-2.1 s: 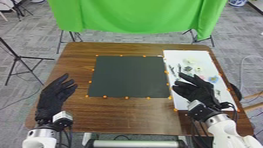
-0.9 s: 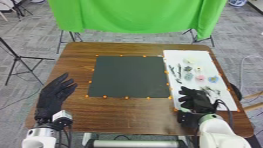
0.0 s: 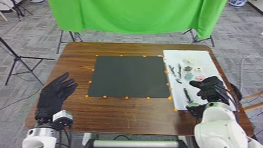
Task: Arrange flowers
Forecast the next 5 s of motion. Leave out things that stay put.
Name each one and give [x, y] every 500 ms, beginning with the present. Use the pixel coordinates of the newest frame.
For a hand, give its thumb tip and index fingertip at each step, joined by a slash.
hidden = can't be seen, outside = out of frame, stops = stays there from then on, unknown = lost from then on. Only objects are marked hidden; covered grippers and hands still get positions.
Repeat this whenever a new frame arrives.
dark green leafy sprig: [188, 97] [188, 97] [188, 97] [188, 97] [188, 97] [188, 96] [189, 96] [187, 90] [184, 84] [181, 78] hidden
left: [58, 82]/[68, 74] [57, 82]/[67, 74] [57, 82]/[67, 74] [57, 81]/[67, 73] [57, 81]/[67, 73] [57, 81]/[67, 72] [56, 79]/[67, 71] [52, 80]/[62, 72] [46, 81]/[57, 73] [41, 83]/[52, 74] [37, 86]/[48, 78]
right: [190, 83]/[198, 94] [189, 92]/[194, 102] [185, 98]/[190, 106] [185, 100]/[187, 108] [183, 99]/[185, 107] [183, 99]/[184, 107] [184, 97]/[184, 104] [181, 92]/[182, 100] [178, 86]/[179, 94] [175, 80]/[176, 88] [134, 64]/[137, 72]

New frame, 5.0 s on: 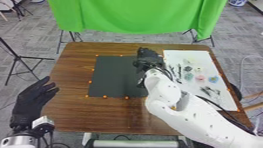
left: [37, 86]/[48, 78] [42, 75]/[54, 66] [41, 74]/[53, 65] [40, 73]/[52, 65] [39, 72]/[52, 64] [40, 72]/[52, 64] [34, 74]/[47, 65] [30, 79]/[42, 70] stops
right: [134, 64]/[137, 72] [111, 74]/[115, 80] [108, 79]/[112, 84] [105, 83]/[108, 89] [102, 87]/[105, 93] [101, 90]/[103, 95] [94, 77]/[101, 82] [89, 89]/[97, 97] [90, 96]/[99, 101] [91, 99]/[102, 102] [92, 99]/[102, 102]

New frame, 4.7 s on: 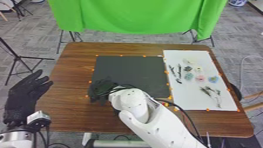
branched sprig with pale buds: [212, 95] [212, 95] [212, 95] hidden [212, 95] [212, 95] [212, 95] [212, 95] [215, 94] [216, 89] [211, 77]
left: [28, 80]/[41, 71] [28, 80]/[41, 72] [28, 84]/[40, 75] [31, 86]/[43, 78] [32, 88]/[44, 79] stops
right: [92, 100]/[102, 102] [92, 99]/[102, 102] [93, 70]/[101, 70] [173, 58]/[183, 70] [204, 84]/[210, 95] [210, 91]/[216, 100] [214, 98]/[219, 105] [212, 100]/[215, 107] [214, 99]/[215, 105] [216, 93]/[216, 99] [209, 82]/[209, 89]

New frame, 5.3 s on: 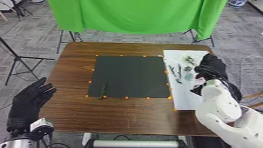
branched sprig with pale buds: [194, 63] [154, 56] [127, 64] [125, 77] [123, 84] [122, 85] stops
left: [33, 87]/[45, 79] [33, 86]/[46, 77] [37, 81]/[49, 73] [39, 79]/[51, 70] [40, 79]/[52, 70] [40, 79]/[53, 70] [39, 81]/[52, 72] [39, 83]/[51, 74] [42, 83]/[54, 74] stops
right: [196, 69]/[196, 77] [154, 60]/[156, 67] [129, 67]/[132, 74] [126, 79]/[129, 84] [124, 85]/[126, 91] [121, 84]/[125, 91] [123, 76]/[128, 83] [146, 69]/[154, 74] [175, 72]/[181, 76] [174, 74]/[179, 78] [173, 76]/[177, 80]

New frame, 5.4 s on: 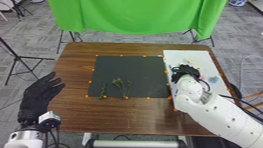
forked dark green sprig: [176, 74] [178, 73] [178, 73] [178, 72] [176, 69] [173, 67] [157, 66] [146, 73] [145, 85] [148, 88] [147, 88]
right: [173, 77]/[175, 82] [174, 75]/[176, 81] [175, 75]/[177, 80] [175, 73]/[177, 79] [175, 66]/[177, 72] [171, 62]/[172, 69] [155, 61]/[156, 68] [145, 67]/[147, 75] [150, 77]/[151, 85] [155, 83]/[155, 90] [155, 82]/[155, 90]

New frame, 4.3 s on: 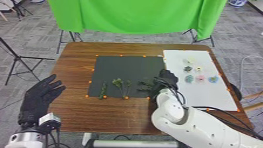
forked dark green sprig: [148, 88] [148, 88] [146, 88] [144, 88] [142, 88] [142, 88] [142, 88] [142, 88] [142, 88] hidden hidden
teal flower: [189, 79] [189, 79] [189, 79] [189, 79] [189, 79] hidden hidden [189, 79] [190, 79] [154, 74] [119, 69]
left: [44, 84]/[55, 76] [44, 84]/[55, 76] [43, 84]/[55, 76] [43, 85]/[54, 77] [43, 85]/[54, 77] [42, 85]/[54, 77] [43, 84]/[55, 76] [44, 84]/[55, 76] [44, 84]/[55, 76] [35, 86]/[47, 77] [26, 88]/[38, 79]
right: [155, 83]/[154, 90] [156, 83]/[156, 90] [153, 82]/[155, 90] [150, 81]/[154, 89] [153, 79]/[158, 87] [173, 72]/[179, 80] [180, 76]/[184, 82] [187, 80]/[190, 85] [187, 79]/[188, 85] [151, 73]/[154, 79] [115, 66]/[120, 72]

